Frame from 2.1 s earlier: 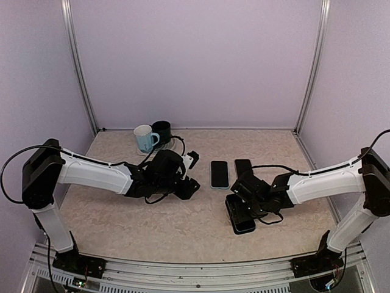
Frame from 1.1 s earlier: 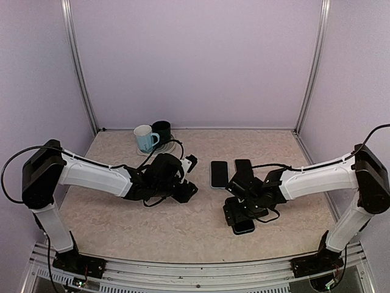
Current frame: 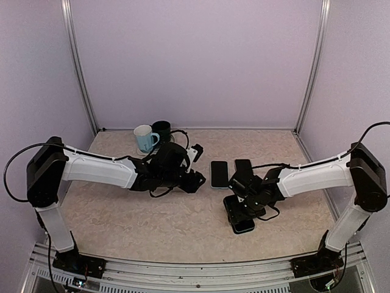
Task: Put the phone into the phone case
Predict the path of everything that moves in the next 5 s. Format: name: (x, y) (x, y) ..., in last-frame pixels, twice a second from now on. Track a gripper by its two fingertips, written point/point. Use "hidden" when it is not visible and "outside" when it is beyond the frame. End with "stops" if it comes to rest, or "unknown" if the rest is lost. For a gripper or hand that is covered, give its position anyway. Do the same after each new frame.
robot's left gripper: (193, 175)/(204, 181) (207, 182)/(219, 183) (208, 185)/(220, 185) (204, 187)/(217, 187) (205, 186)/(218, 186) (210, 187)/(223, 186) (211, 188)/(225, 187) (211, 188)/(225, 187) (210, 192)/(221, 194) (220, 209)/(223, 212) (220, 211)/(223, 213)
robot's right gripper: (230, 219)/(248, 213) (229, 216)/(246, 212) (224, 221)/(247, 214) (228, 224)/(246, 217) (230, 223)/(248, 216) (231, 221)/(248, 215) (232, 219)/(249, 213) (226, 217)/(247, 209) (240, 213)/(252, 209) (245, 221)/(248, 220) (246, 222)/(246, 222)

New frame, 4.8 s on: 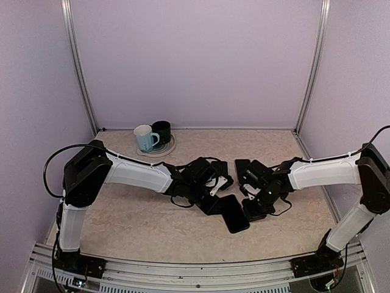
black phone: (233, 214) (233, 214) (233, 214) (233, 214) (233, 214) (233, 214) (233, 214) (233, 214) (233, 214) (230, 210) (227, 206)
black phone case: (233, 214) (233, 214) (233, 214) (233, 214) (233, 214) (233, 214) (233, 214) (233, 214) (233, 214) (230, 210) (227, 206)
robot's left gripper: (221, 211)/(223, 213) (218, 210)/(221, 213) (211, 197)/(216, 200) (212, 201)/(218, 204) (212, 201)/(218, 204) (202, 188)/(210, 193) (192, 185)/(204, 191) (193, 184)/(204, 189) (193, 184)/(204, 189) (202, 182)/(216, 186) (215, 189)/(221, 188)
robot's right gripper: (246, 221)/(246, 221) (245, 219)/(247, 218) (232, 194)/(238, 192) (230, 196)/(232, 195) (228, 195)/(230, 194) (228, 198)/(249, 193) (223, 216)/(247, 209) (225, 221)/(245, 215) (226, 220)/(244, 214) (223, 215)/(241, 209) (219, 211)/(235, 204)

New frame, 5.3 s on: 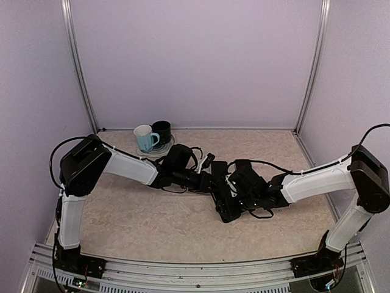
black phone: (225, 203) (222, 203) (218, 204) (215, 206) (215, 206) (217, 200) (217, 191) (216, 189) (212, 178) (198, 163) (190, 171)
black phone case: (225, 204) (222, 203) (218, 204) (215, 206) (215, 206) (217, 200) (217, 191) (216, 189) (212, 178) (198, 163) (190, 171)
robot's left gripper: (218, 190)/(222, 189) (220, 188)/(221, 188) (215, 196)/(216, 199) (215, 199)/(215, 202) (212, 195)/(214, 206) (214, 193)/(217, 206) (219, 195)/(220, 198) (220, 192)/(220, 194) (219, 183)/(222, 196) (161, 147)/(181, 151) (150, 149)/(171, 152)
robot's right gripper: (217, 208)/(234, 202) (217, 209)/(238, 199) (226, 202)/(235, 182) (222, 201)/(222, 192) (221, 197)/(221, 195) (224, 190)/(224, 188) (227, 186)/(227, 173) (227, 188)/(226, 183) (224, 186)/(224, 184) (205, 157)/(206, 157) (190, 170)/(191, 171)

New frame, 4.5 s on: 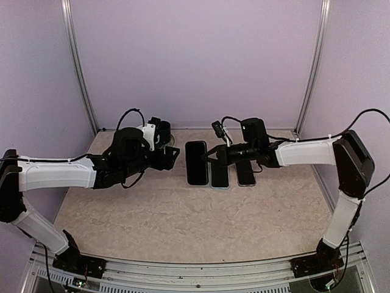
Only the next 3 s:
black phone: (197, 163) (190, 171) (186, 176) (187, 175) stops
black phone case: (197, 163) (190, 171) (186, 176) (187, 175) stops
robot's left gripper: (158, 147)/(179, 151) (150, 149)/(171, 152) (149, 149)/(171, 152) (148, 150)/(170, 153) (147, 150)/(169, 153) (104, 149)/(127, 144) (72, 165)/(94, 155)
robot's right gripper: (202, 158)/(204, 158) (190, 170)/(191, 171) (193, 170)/(194, 170) (194, 168)/(197, 170) (199, 159)/(204, 161) (254, 129)/(268, 132) (299, 160)/(318, 168)

